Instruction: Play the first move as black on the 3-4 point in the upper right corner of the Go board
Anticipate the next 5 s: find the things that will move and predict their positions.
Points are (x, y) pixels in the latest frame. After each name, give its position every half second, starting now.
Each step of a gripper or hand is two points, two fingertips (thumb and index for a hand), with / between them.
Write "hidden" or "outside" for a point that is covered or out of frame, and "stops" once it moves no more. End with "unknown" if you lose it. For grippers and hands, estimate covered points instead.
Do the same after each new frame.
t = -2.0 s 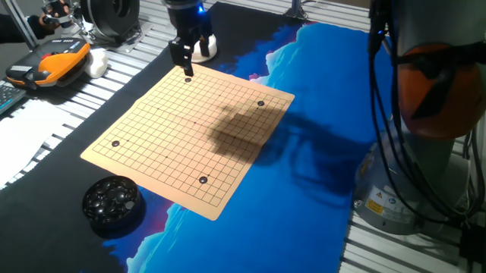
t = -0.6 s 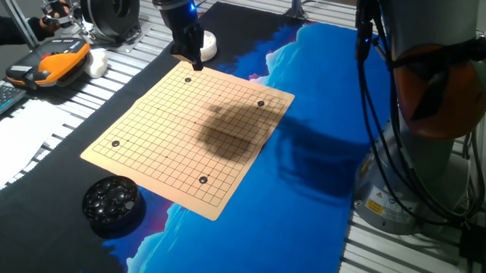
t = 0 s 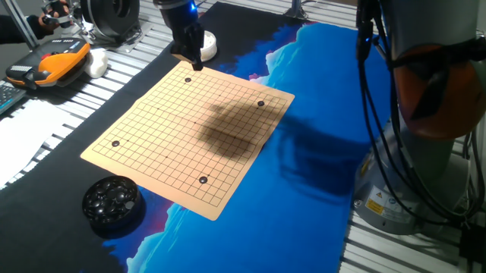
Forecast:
human hand: (58, 21)/(67, 8) (50, 9)/(47, 2) outside outside outside outside outside outside outside outside outside
gripper: (198, 69)/(198, 69) (197, 69)/(197, 69) (197, 70)/(197, 70) (197, 69)/(197, 69) (191, 76)/(191, 76) (187, 95)/(187, 95) (176, 107)/(176, 107) (175, 107)/(175, 107) (172, 107)/(172, 107) (141, 113)/(145, 111) (122, 142)/(132, 136)

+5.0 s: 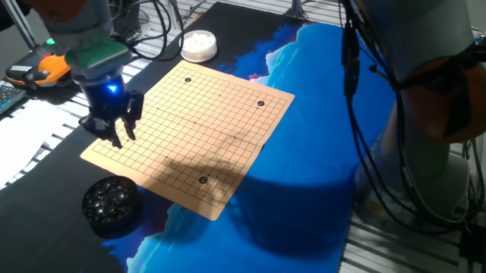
gripper: (119, 144)/(131, 137) (110, 153)/(122, 146) (105, 167)/(117, 160) (105, 178)/(117, 172) (104, 178)/(116, 171) (104, 177)/(117, 172) (107, 182)/(120, 176) (110, 187)/(123, 182) (116, 186)/(128, 181) (114, 188)/(126, 183) (111, 190)/(123, 184)

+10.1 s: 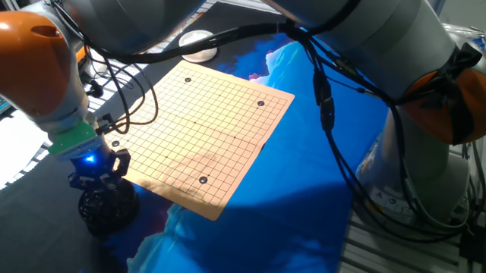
gripper: (109, 192)/(117, 188) (107, 202)/(119, 196) (107, 205)/(119, 199) (107, 202)/(117, 197) (110, 197)/(113, 196) (107, 198)/(116, 193) (103, 202)/(116, 196) (98, 206)/(110, 199) (99, 207)/(111, 199) (101, 209)/(112, 200) (105, 210)/(116, 202)

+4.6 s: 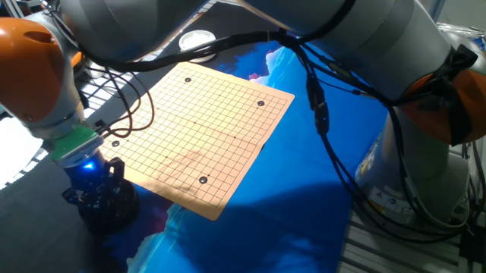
black Go stone: (110, 209) (110, 209) (110, 209) (110, 208) (111, 203) (113, 185) (115, 167) (119, 155) (123, 150) stops
gripper: (102, 208)/(113, 200) (105, 210)/(116, 202) (108, 209)/(113, 205) (108, 208)/(112, 205) (109, 205)/(110, 203) (108, 191)/(110, 190) (112, 170)/(114, 169) (117, 155)/(119, 154) (121, 151)/(122, 149) stops

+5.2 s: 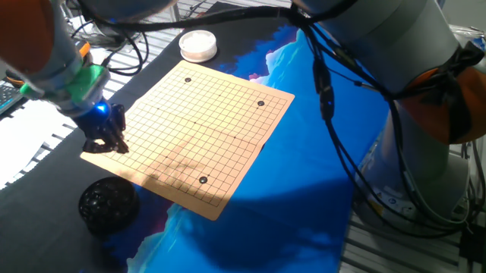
black Go stone: (123, 149) (123, 151) (123, 151) (123, 151) (123, 151) (125, 150) (134, 143) (144, 134) (144, 134) (144, 134) (159, 136)
gripper: (121, 150)/(122, 149) (121, 151)/(122, 150) (120, 151)/(122, 150) (120, 151)/(122, 150) (120, 151)/(122, 150) (120, 151)/(122, 150) (134, 139)/(135, 138) (141, 134)/(143, 133) (141, 134)/(143, 133) (141, 134)/(143, 133) (157, 132)/(158, 131)

